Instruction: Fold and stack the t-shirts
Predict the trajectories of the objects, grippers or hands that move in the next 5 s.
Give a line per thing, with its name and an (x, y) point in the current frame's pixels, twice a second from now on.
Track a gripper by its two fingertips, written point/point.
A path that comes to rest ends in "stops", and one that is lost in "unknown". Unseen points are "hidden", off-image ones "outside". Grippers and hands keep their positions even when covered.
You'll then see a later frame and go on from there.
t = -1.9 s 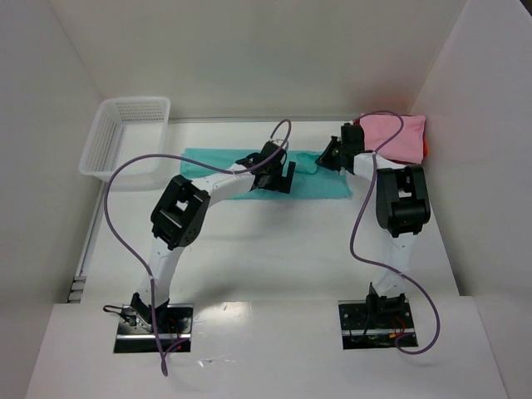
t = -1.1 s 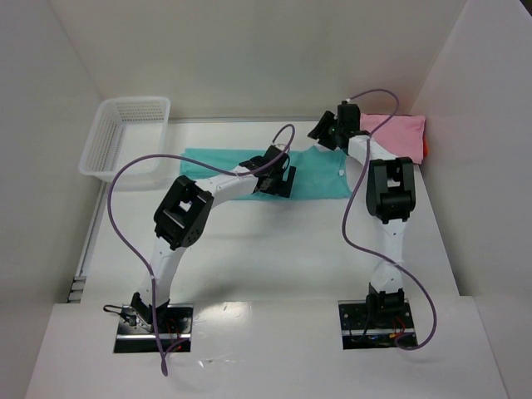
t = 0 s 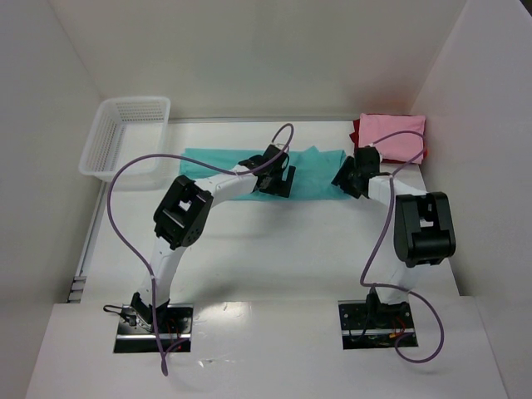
robot's left gripper: (262, 188)/(285, 193) (260, 188)/(283, 192) (260, 188)/(283, 192) (256, 184)/(280, 188) (234, 179)/(257, 179) (230, 184)/(254, 184) (230, 184)/(253, 183) (229, 184)/(252, 182) (219, 178)/(243, 177) (199, 154)/(220, 165) (212, 158)/(223, 176)
robot's right gripper: (334, 183)/(345, 190) (341, 193)/(341, 193) (349, 199)/(349, 199) (339, 192)/(352, 201) (339, 191)/(347, 196) (341, 194)/(341, 194) (344, 196)/(344, 196) (343, 198)/(347, 200) (337, 158)/(357, 170) (324, 155)/(344, 168) (312, 159)/(332, 171)

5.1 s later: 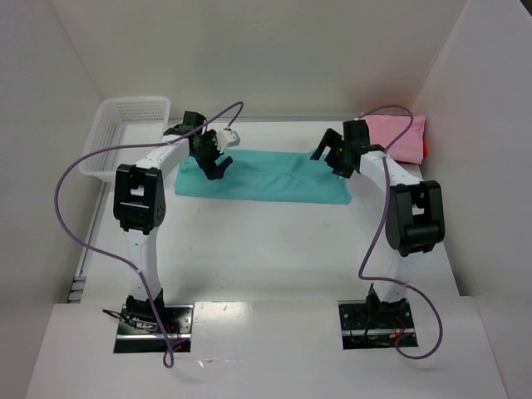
teal t-shirt: (263, 175) (267, 180) (275, 187) (281, 202) (280, 220) (276, 223) (276, 214) (259, 207) stops
robot's left gripper: (212, 159)/(223, 177) (211, 172)/(221, 188) (218, 183)/(230, 198) (237, 221)/(250, 233) (248, 255)/(263, 266) (242, 198)/(262, 211) (224, 176)/(248, 189) (225, 189)/(248, 201) (231, 200)/(252, 211) (240, 228)/(260, 241) (242, 240)/(262, 252)
robot's right gripper: (312, 159)/(332, 171) (311, 162)/(331, 174) (311, 156)/(332, 169) (317, 148)/(338, 161) (316, 174)/(338, 186) (306, 185)/(328, 194) (296, 168)/(318, 176) (254, 157)/(275, 160) (259, 146)/(282, 149) (277, 166)/(301, 171) (268, 161)/(290, 165)

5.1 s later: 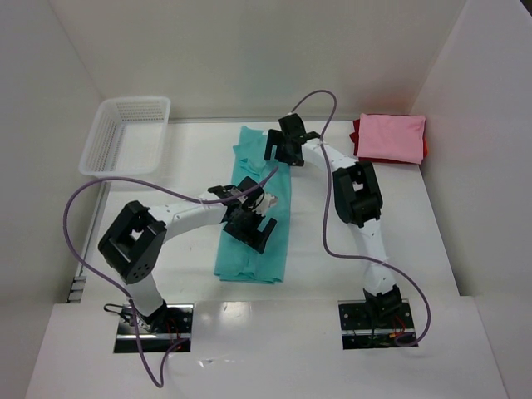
robot's left gripper: (242, 240)/(262, 252) (246, 243)/(266, 254) (249, 242)/(270, 253) (234, 198)/(259, 208) (207, 233)/(234, 231) (212, 253)/(237, 247) (211, 270)/(236, 261) (213, 272)/(236, 263) (218, 269)/(237, 262) (221, 268)/(238, 261) (226, 267)/(234, 264)
robot's right gripper: (266, 160)/(289, 164) (265, 153)/(286, 157) (262, 148)/(284, 152) (279, 135)/(303, 141) (304, 207)/(326, 218) (297, 242)/(317, 253) (285, 261)/(307, 271) (282, 261)/(300, 269) (282, 264)/(295, 269) (278, 269)/(289, 273) (280, 269)/(284, 271)

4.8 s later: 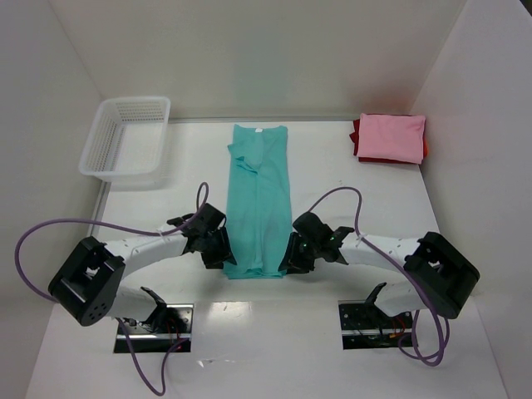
teal t-shirt: (258, 204) (258, 204) (258, 203) (257, 196) (257, 181) (258, 178) stops
robot's left gripper: (225, 267)/(235, 263) (230, 268)/(230, 268) (227, 270)/(227, 270) (231, 252)/(231, 252) (226, 216)/(226, 216) (231, 196)/(231, 196) (232, 187)/(232, 187) (223, 182)/(235, 178) (218, 171)/(234, 168) (229, 197)/(248, 196) (233, 203)/(255, 202)
robot's right gripper: (279, 269)/(286, 271) (282, 271)/(282, 271) (283, 266)/(283, 266) (281, 244)/(281, 244) (283, 209)/(283, 209) (281, 186)/(281, 186) (279, 180)/(279, 180) (282, 172)/(287, 174) (288, 159)/(298, 163) (266, 180)/(273, 180) (272, 187)/(279, 188)

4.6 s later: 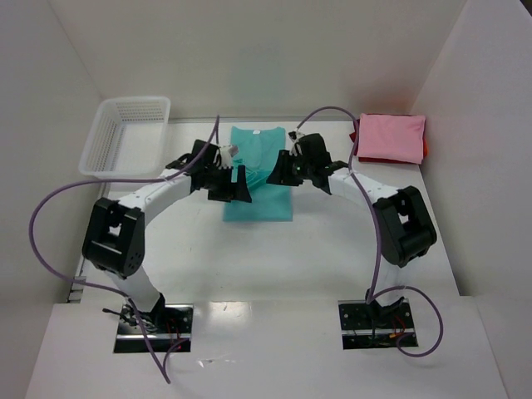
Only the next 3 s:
robot's left gripper: (232, 201)/(251, 201) (234, 201)/(256, 200) (238, 193)/(259, 192) (232, 186)/(254, 184) (231, 180)/(253, 178) (217, 162)/(240, 158) (233, 176)/(255, 176)
robot's right gripper: (267, 181)/(274, 182) (273, 191)/(280, 192) (276, 202)/(281, 202) (276, 203)/(280, 204) (276, 203)/(280, 204) (276, 203)/(281, 204) (270, 178)/(290, 181)

